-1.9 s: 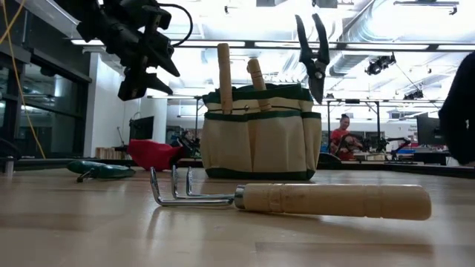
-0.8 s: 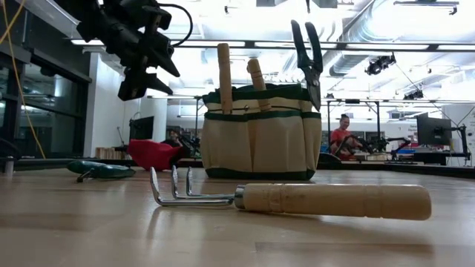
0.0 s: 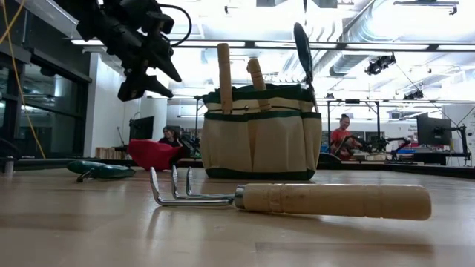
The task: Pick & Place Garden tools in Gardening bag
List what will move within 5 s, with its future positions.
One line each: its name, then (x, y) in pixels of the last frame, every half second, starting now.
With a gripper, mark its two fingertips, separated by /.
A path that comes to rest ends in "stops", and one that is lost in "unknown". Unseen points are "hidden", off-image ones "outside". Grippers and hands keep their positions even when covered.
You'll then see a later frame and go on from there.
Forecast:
green-handled garden snips: (307, 67) (310, 74) (314, 77) (317, 74) (315, 98) (317, 100) (308, 102) (286, 109) stops
beige and green gardening bag: (260, 133) (261, 133) (261, 133) (261, 132) (261, 133) (261, 133) (259, 133) (242, 133) stops
robot's right gripper: outside outside outside outside (313, 4)/(313, 4) (304, 23)/(304, 23) (284, 18)/(284, 18) (273, 16)/(273, 16) (269, 37)/(269, 37) (268, 43)/(267, 43) (264, 42)/(266, 51)

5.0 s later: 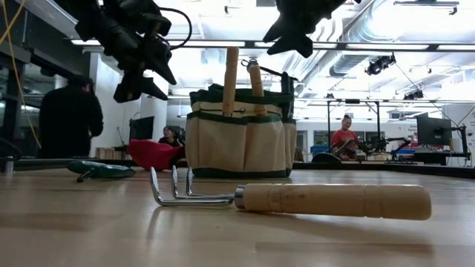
green-handled pruning shears: (101, 171) (101, 171) (101, 171) (101, 171) (101, 171) (101, 171) (101, 171) (101, 171) (108, 162) (129, 156) (151, 135)
robot's left gripper: (166, 96)/(173, 82) (119, 106)/(125, 91) (90, 128)/(103, 123) (87, 159)/(98, 158) (90, 170)/(102, 171) (88, 175)/(96, 176) (88, 176)/(89, 176) (89, 165)/(89, 165) (97, 126)/(97, 126) (117, 81)/(117, 81) (141, 38)/(141, 38)
robot's right gripper: (263, 42)/(267, 52) (283, 22)/(287, 37) (299, 16)/(305, 33) stops

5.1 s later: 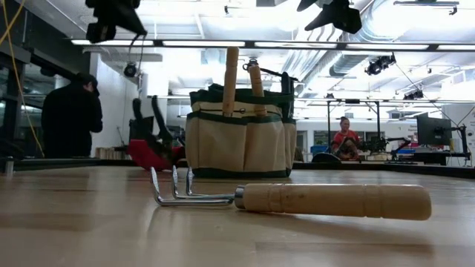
green-handled pruning shears: (154, 132) (142, 104) (154, 83) (170, 68) (189, 64) (190, 60) (192, 59) (190, 68) (188, 77) (190, 82) (192, 87)
robot's left gripper: (143, 33)/(143, 33) (160, 4)/(160, 4) outside outside outside outside outside outside outside (181, 4)/(181, 4) (195, 12)/(195, 12)

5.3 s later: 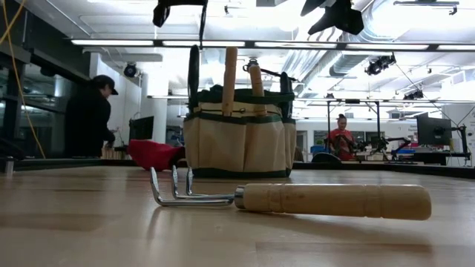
green-handled pruning shears: (193, 90) (191, 92) (189, 94) (189, 101) (188, 101) (188, 102) (191, 106) (195, 111) stops
robot's left gripper: (205, 4)/(205, 4) (195, 23)/(195, 23) (177, 25)/(177, 25) (178, 24)/(178, 24) (174, 37)/(174, 37) (163, 42)/(163, 42) (188, 21)/(188, 21) (217, 25)/(217, 25) (195, 43)/(195, 43) (167, 61)/(167, 61) (160, 56)/(160, 56)

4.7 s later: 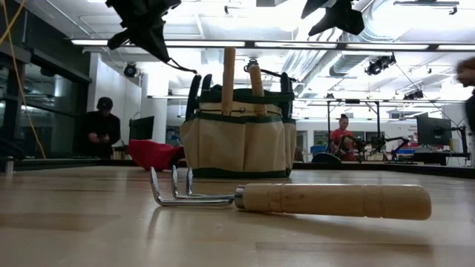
robot's left gripper: (166, 61)/(166, 61) (161, 57)/(161, 57) (165, 53)/(170, 49) (163, 48)/(172, 37) (161, 51)/(168, 44) (156, 54)/(162, 48) (153, 56)/(159, 51) (148, 58)/(153, 54) stops
robot's right gripper: (301, 21)/(308, 35) (301, 20)/(308, 35) (301, 19)/(308, 33) (301, 20)/(308, 34) (296, 46)/(310, 59) (290, 64)/(308, 75) (279, 86)/(299, 95) (277, 101)/(297, 109) (275, 104)/(295, 111) (275, 108)/(296, 115) (283, 111)/(288, 112)

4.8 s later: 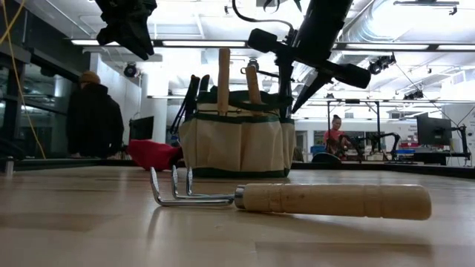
green-handled garden snips: (285, 111) (285, 111) (295, 112) (319, 112) hidden (304, 122) (286, 116) (268, 110) (257, 106) stops
green-handled pruning shears: (194, 115) (195, 114) (209, 110) (263, 103) (314, 102) (347, 108) (354, 107) (361, 106) (366, 105) stops
beige and green gardening bag: (237, 133) (238, 133) (250, 132) (295, 130) (328, 131) (335, 133) (323, 132) (312, 132) (305, 132) stops
robot's left gripper: (147, 59)/(151, 54) (146, 59)/(151, 54) (147, 58)/(151, 53) (151, 55)/(156, 50) (155, 52)/(159, 46) (160, 52)/(165, 45) (170, 52)/(174, 44) (174, 47)/(178, 39) stops
robot's right gripper: (280, 109)/(292, 114) (286, 113)/(287, 113) (309, 100)/(310, 100) (353, 84)/(353, 84) (357, 81)/(357, 81) (345, 87)/(345, 87) (324, 95)/(324, 95) (297, 90)/(297, 90) (284, 80)/(284, 80) (285, 79)/(283, 80) (287, 74)/(284, 77)

